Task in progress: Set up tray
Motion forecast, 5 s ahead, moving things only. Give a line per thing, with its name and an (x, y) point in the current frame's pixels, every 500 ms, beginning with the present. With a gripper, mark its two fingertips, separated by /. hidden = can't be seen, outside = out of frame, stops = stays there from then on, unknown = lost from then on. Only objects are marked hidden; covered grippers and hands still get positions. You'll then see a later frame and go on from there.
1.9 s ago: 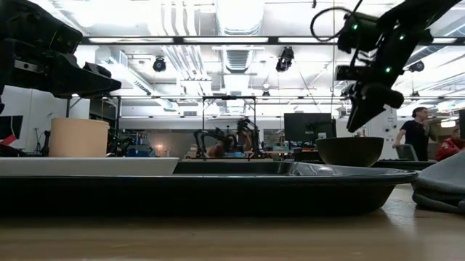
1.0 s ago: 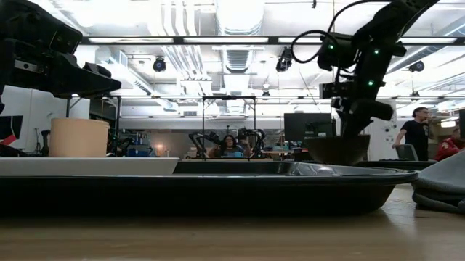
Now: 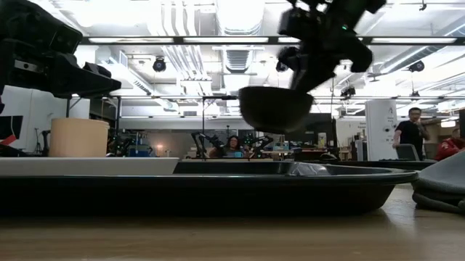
dark green bowl: (275, 109) (223, 99) (166, 88) (100, 109) (69, 112) (60, 112) (51, 126) (51, 126) (50, 127) stops
robot's right gripper: (288, 103)/(288, 103) (243, 93)/(243, 93) (196, 84)/(196, 84) (134, 103)/(134, 103) (109, 108)/(109, 108) (108, 113)/(108, 113) (98, 130)/(98, 129) (100, 125)/(100, 125) (103, 126)/(103, 126) (105, 125)/(100, 123) (101, 109)/(93, 105)

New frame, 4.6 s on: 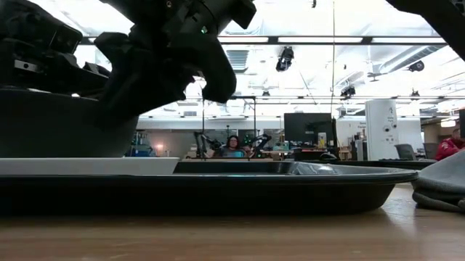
robot's right gripper: (104, 123)/(97, 119) (102, 104)/(94, 101) (119, 86)/(111, 84) (177, 98)/(170, 99) (267, 112)/(258, 116) (311, 103)/(301, 111) (326, 93)/(321, 100) (423, 68)/(415, 80) outside outside outside

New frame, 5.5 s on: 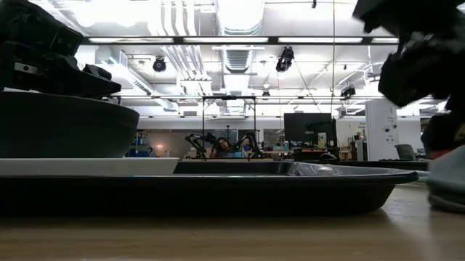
gray cloth napkin: (454, 181) (452, 151) (420, 120) (356, 87) (304, 98) (280, 62) (298, 71) (270, 139) (274, 150) (268, 158) (272, 161)
robot's right gripper: outside outside (456, 58)/(456, 58) (367, 23)/(367, 23) (301, 44)/(301, 44) outside outside (273, 112)/(273, 112) (280, 118)/(277, 119) (285, 104)/(277, 105) (281, 155)/(264, 150)

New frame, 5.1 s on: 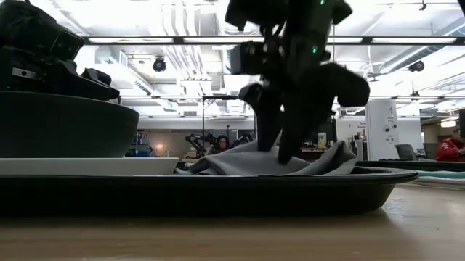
gray cloth napkin: (272, 162) (279, 167) (278, 167) (277, 167) (276, 167) (276, 167) (276, 167) (275, 167) (272, 158) (288, 163) (303, 159)
robot's right gripper: (281, 163)/(263, 158) (291, 185)/(286, 181) (273, 143)/(271, 143) (255, 119)/(247, 112) (255, 141)/(242, 129) (279, 162)/(265, 149) (293, 178)/(281, 165) (288, 173)/(288, 172) (282, 155)/(282, 155) (320, 167)/(320, 167) (339, 157)/(339, 157)

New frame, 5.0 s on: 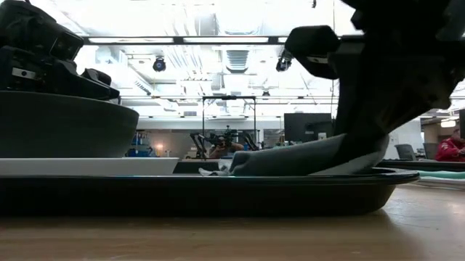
gray cloth napkin: (302, 159) (321, 157) (332, 159) (334, 159) (334, 159) (315, 162) (296, 165) (269, 168) (271, 168) stops
black tray: (201, 190) (201, 190) (201, 190) (201, 190) (201, 190) (197, 189) (193, 188) (189, 186) stops
robot's right gripper: (337, 160)/(337, 160) (366, 154)/(366, 154) (376, 151)/(376, 151) (353, 114)/(320, 107) (293, 129)/(271, 129) (270, 174)/(255, 169) (244, 188)/(242, 184) (238, 183)/(239, 179) (243, 177)/(242, 173) (268, 154)/(266, 152) (328, 137)/(328, 138)

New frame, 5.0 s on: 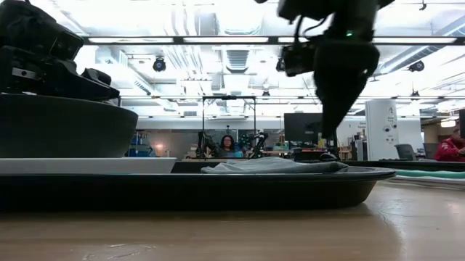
fork with pale handle: (417, 181) (417, 181) (417, 181) (417, 181) (416, 181) (413, 182) (367, 150) (318, 140) (286, 153) (270, 164) (263, 167)
robot's right gripper: (326, 139)/(325, 140) (350, 138)/(354, 142) (376, 145)/(385, 146) (380, 165)/(389, 165) (387, 188)/(395, 187) (392, 188)/(393, 188) (357, 161)/(358, 162) (312, 145)/(313, 145) (269, 165)/(270, 165) (266, 165)/(268, 165) (256, 164)/(267, 166)

